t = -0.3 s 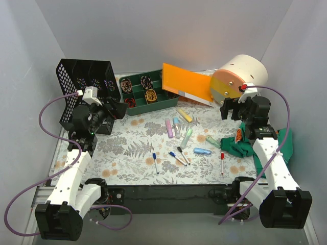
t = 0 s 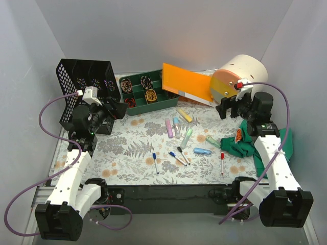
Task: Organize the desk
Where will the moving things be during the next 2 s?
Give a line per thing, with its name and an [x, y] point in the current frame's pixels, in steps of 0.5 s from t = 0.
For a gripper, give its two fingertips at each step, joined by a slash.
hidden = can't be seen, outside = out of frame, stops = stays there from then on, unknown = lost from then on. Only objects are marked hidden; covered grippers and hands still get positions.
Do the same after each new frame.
orange folder: [188, 85] [188, 85] [188, 85] [189, 83] [176, 68]
robot's left gripper: [113, 105]/[127, 103] [113, 105]/[127, 103] [114, 105]/[128, 104] [114, 106]/[129, 104] [120, 105]/[132, 101]
robot's right gripper: [216, 106]/[232, 99] [190, 113]/[199, 97] [189, 107]/[195, 94] [191, 94]/[191, 94] [190, 81]/[190, 81]

